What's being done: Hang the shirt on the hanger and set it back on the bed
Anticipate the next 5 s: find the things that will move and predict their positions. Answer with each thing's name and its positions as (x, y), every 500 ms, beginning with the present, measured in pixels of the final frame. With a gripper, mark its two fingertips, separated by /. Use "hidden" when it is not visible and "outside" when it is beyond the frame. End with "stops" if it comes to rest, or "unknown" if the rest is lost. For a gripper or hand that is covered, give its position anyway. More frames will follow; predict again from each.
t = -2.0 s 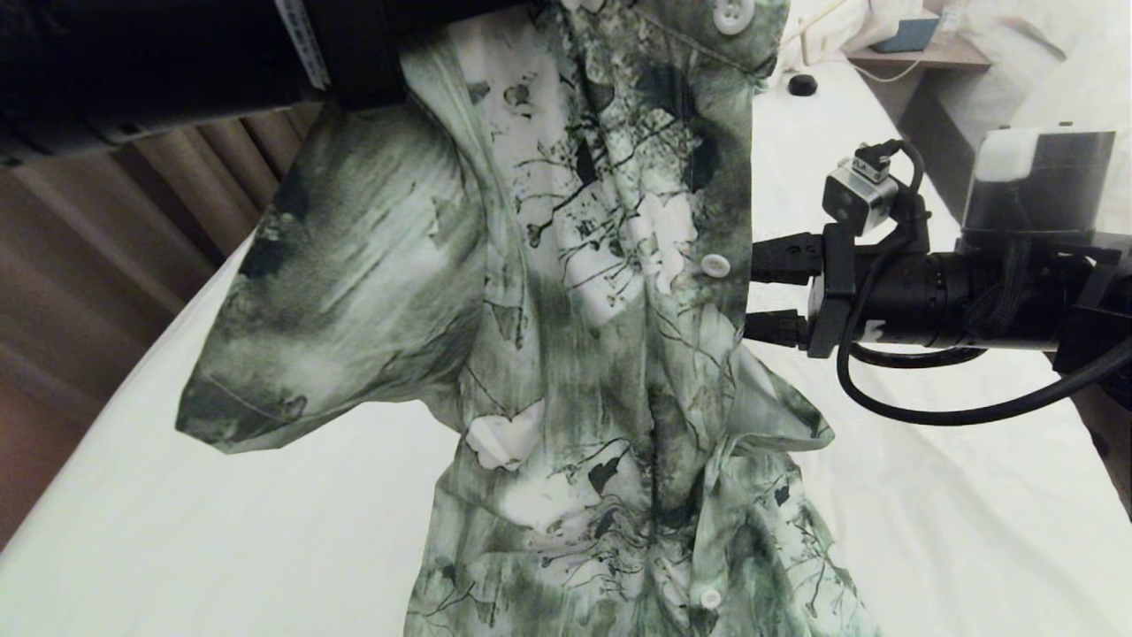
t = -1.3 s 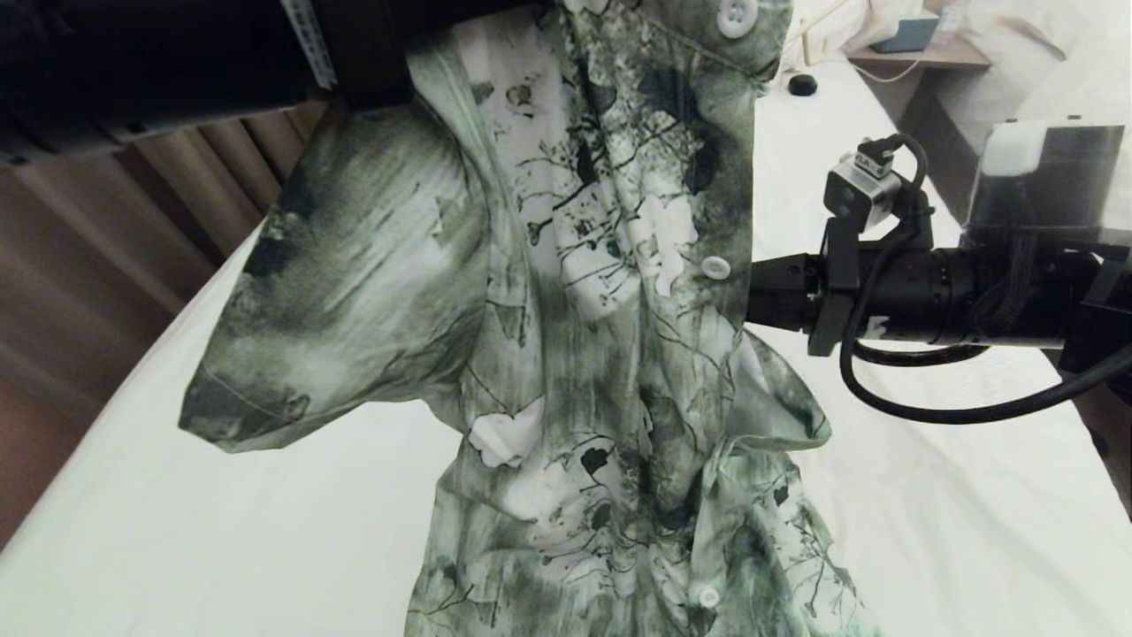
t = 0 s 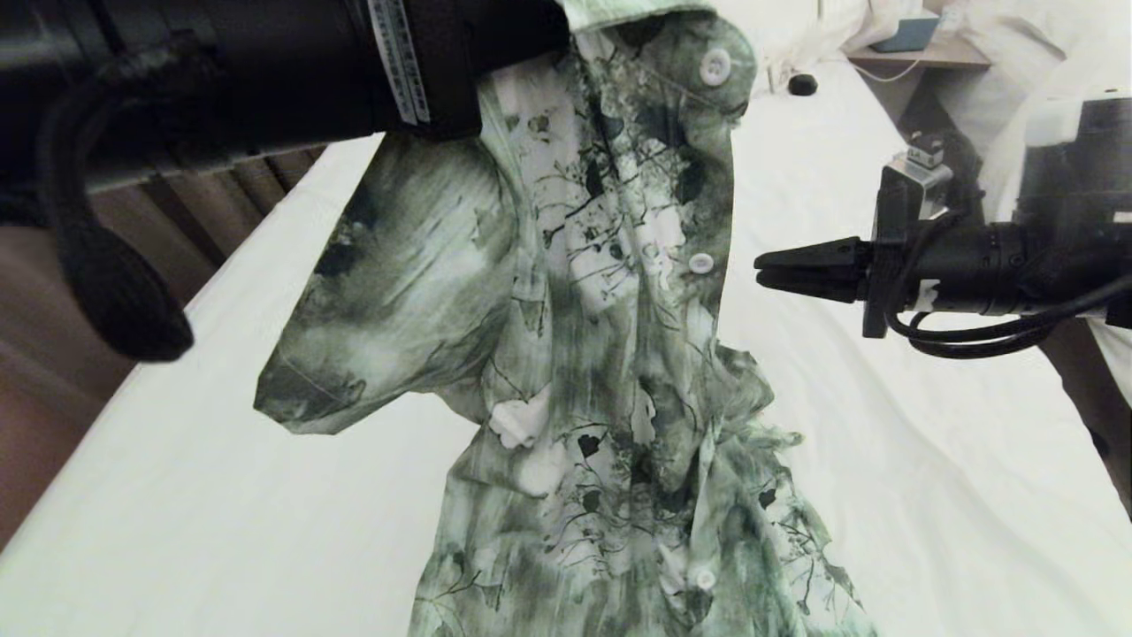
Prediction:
green floral shirt: (592, 372) (592, 352) (584, 333) (584, 327) (581, 327) (580, 324) (580, 324) (580, 324) (587, 336) (599, 351) (605, 363)
thin cream hanger: (637, 44) (630, 14) hidden hidden hidden hidden hidden hidden (619, 0) (618, 10) (610, 35)
robot's left gripper: (567, 41)/(575, 41) outside outside outside outside outside outside outside outside outside (570, 31)/(577, 28)
robot's right gripper: (754, 268)/(756, 277) (727, 255)/(743, 308) (703, 235)/(721, 307) (678, 223)/(693, 302) (673, 195)/(680, 282) (668, 205)/(676, 292) (664, 191)/(669, 284) (657, 206)/(660, 273) (671, 217)/(671, 219) (732, 168)/(732, 169) (747, 172)/(747, 173)

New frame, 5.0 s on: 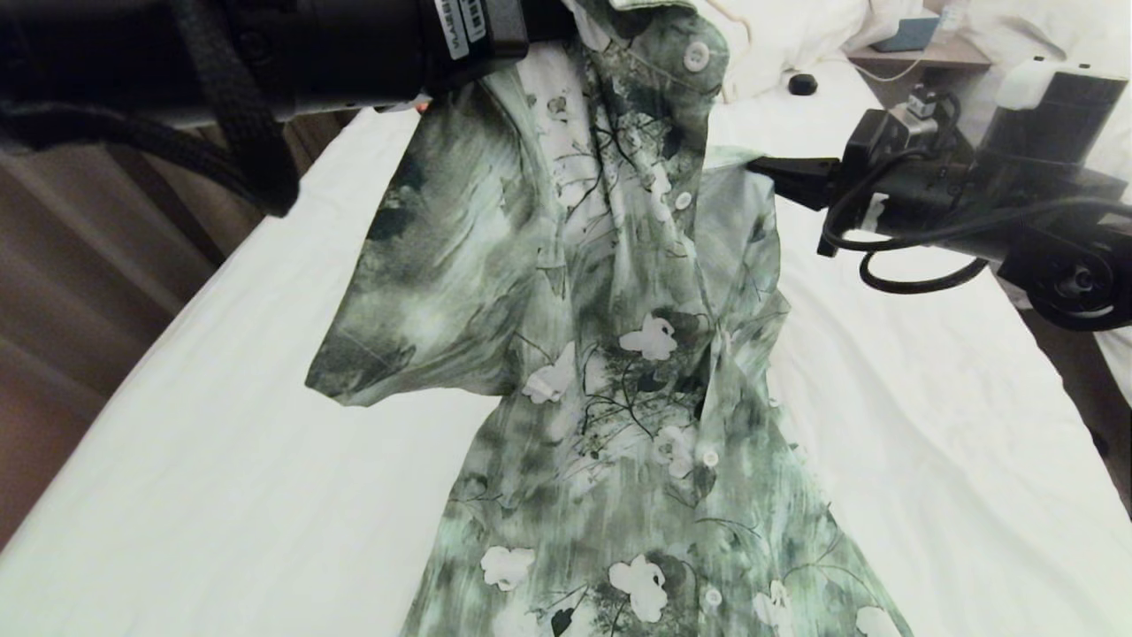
green floral shirt: (605, 363) (577, 374) (583, 387) (591, 384) (621, 394) (659, 407) (707, 400) (732, 373) (740, 362) (732, 342) (700, 324)
thin cream hanger: (610, 35) (602, 60) (601, 119) (591, 139) hidden hidden hidden hidden (800, 106) (805, 85) hidden
robot's left gripper: (570, 31)/(577, 28) (548, 44)/(556, 40) (551, 130)/(560, 128) (531, 161)/(538, 161) (562, 178)/(571, 178) (642, 243)/(651, 244) (704, 228)/(714, 230) (712, 174)/(721, 174) (700, 156)/(709, 156) (716, 62)/(727, 61) outside
robot's right gripper: (747, 172)/(747, 173) (753, 172)/(753, 174) (765, 150)/(764, 151) (778, 122)/(777, 123) (760, 100)/(760, 102) (768, 94)/(768, 97) (794, 52)/(794, 55) (862, 26)/(861, 30) outside (909, 6)/(907, 11) outside

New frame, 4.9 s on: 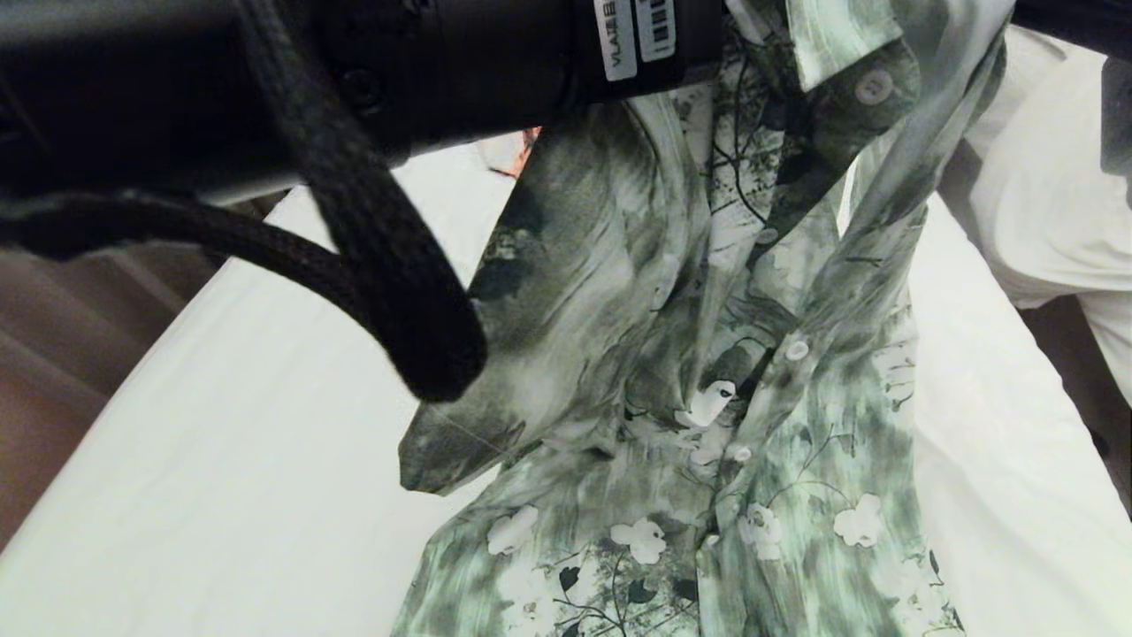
green floral shirt: (707, 327) (678, 314) (648, 301) (613, 292) (606, 301) (654, 321) (709, 343) (726, 355) (729, 358) stops
robot's left gripper: (715, 5)/(727, 2) outside outside outside outside outside outside (790, 31)/(805, 29) (765, 71)/(779, 70) (793, 75)/(807, 74) (821, 98)/(836, 98)

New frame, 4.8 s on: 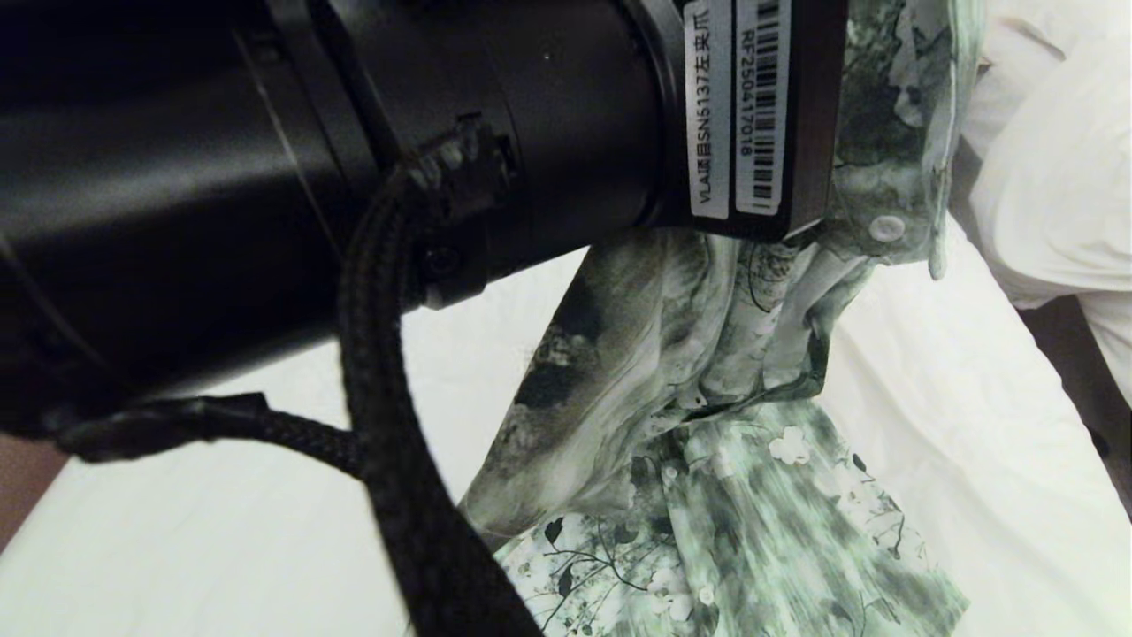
green floral shirt: (734, 363) (734, 367) (734, 372) (733, 370) (725, 363) (725, 354) (725, 354) (725, 342) (734, 326) (753, 314) (763, 310)
thin cream hanger: hidden hidden hidden hidden hidden (893, 62) hidden hidden hidden (893, 88) (869, 94)
robot's left gripper: (801, 82)/(815, 81) (831, 92)/(847, 91) (824, 81)/(840, 80) (826, 66)/(842, 65) (822, 52)/(838, 51) (798, 43)/(851, 36) (723, 58)/(936, 32) outside (298, 39)/outside (400, 175)/(543, 210) (591, 215)/(781, 270)

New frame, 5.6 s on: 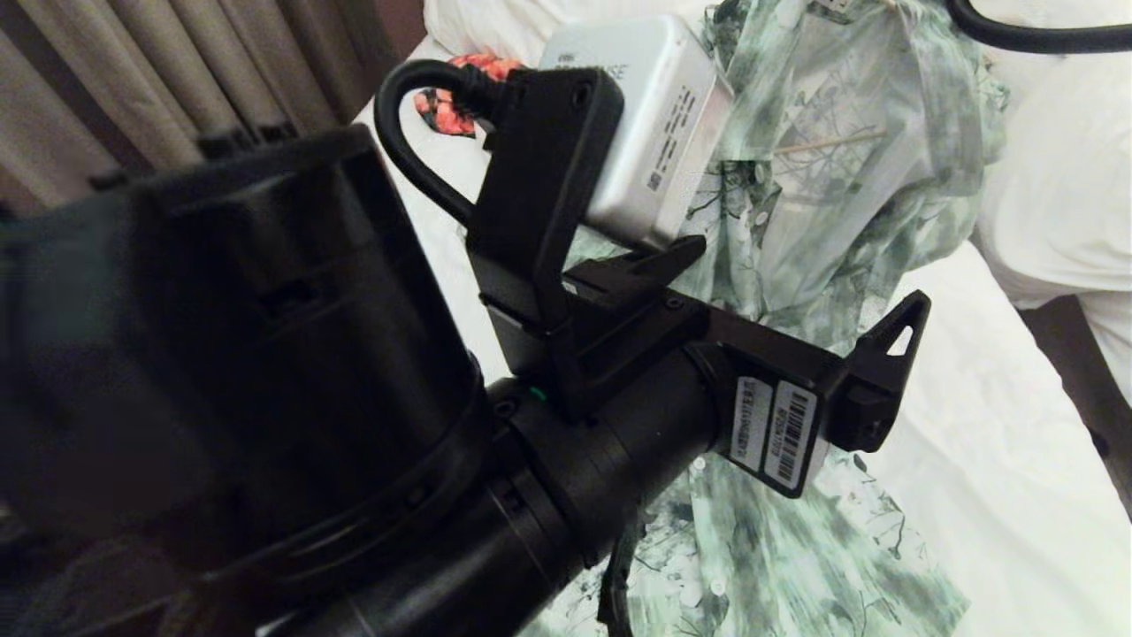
green floral shirt: (769, 310) (775, 304) (778, 293) (775, 280) (764, 263) (756, 247) (748, 235) (738, 230) (716, 229) (699, 227) (701, 225)
thin cream hanger: (814, 106) (820, 100) (827, 95) (830, 92) hidden hidden hidden hidden (774, 94) stops
robot's left gripper: (705, 245)/(913, 314) (710, 259)/(918, 332) (737, 251)/(956, 326) (768, 239)/(993, 314) (790, 242)/(1012, 316) (841, 230)/(1023, 283) (958, 235)/(965, 237) (931, 239)/(934, 240) (878, 290)/(881, 291) (852, 285)/(872, 296) (806, 249)/(891, 293)

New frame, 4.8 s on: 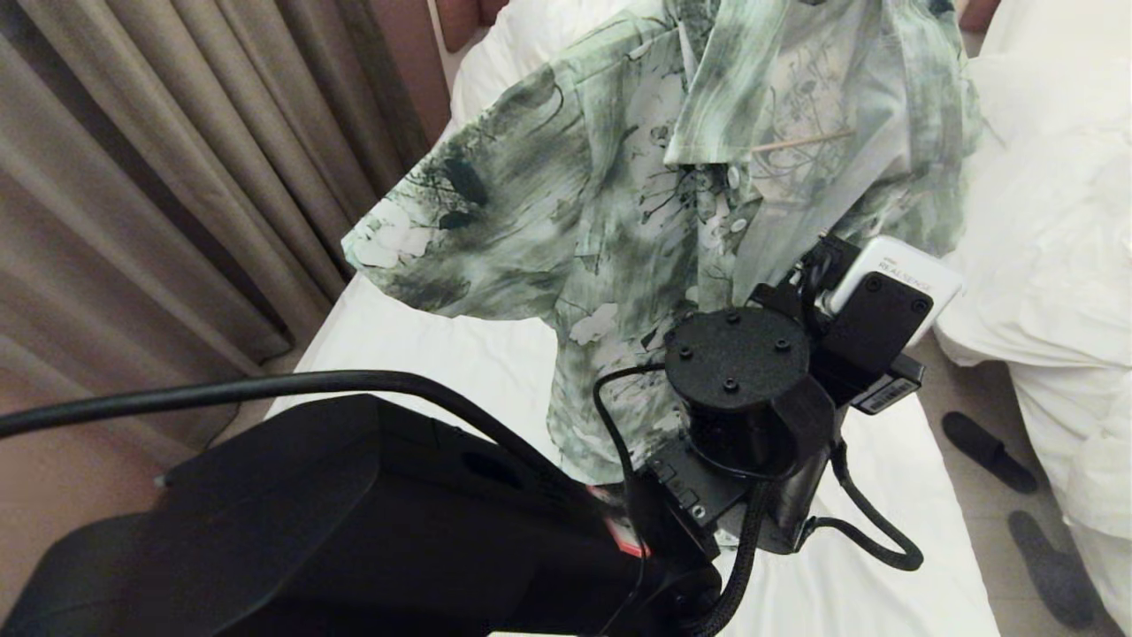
robot's left gripper: (823, 259)/(890, 294) (789, 258)/(892, 311) (784, 245)/(902, 305) (786, 246)/(908, 308) (796, 261)/(919, 326) (806, 271)/(927, 338) (795, 252)/(913, 314) (789, 240)/(908, 301) (801, 242)/(884, 283) (839, 247)/(841, 248) (819, 229)/(821, 230)

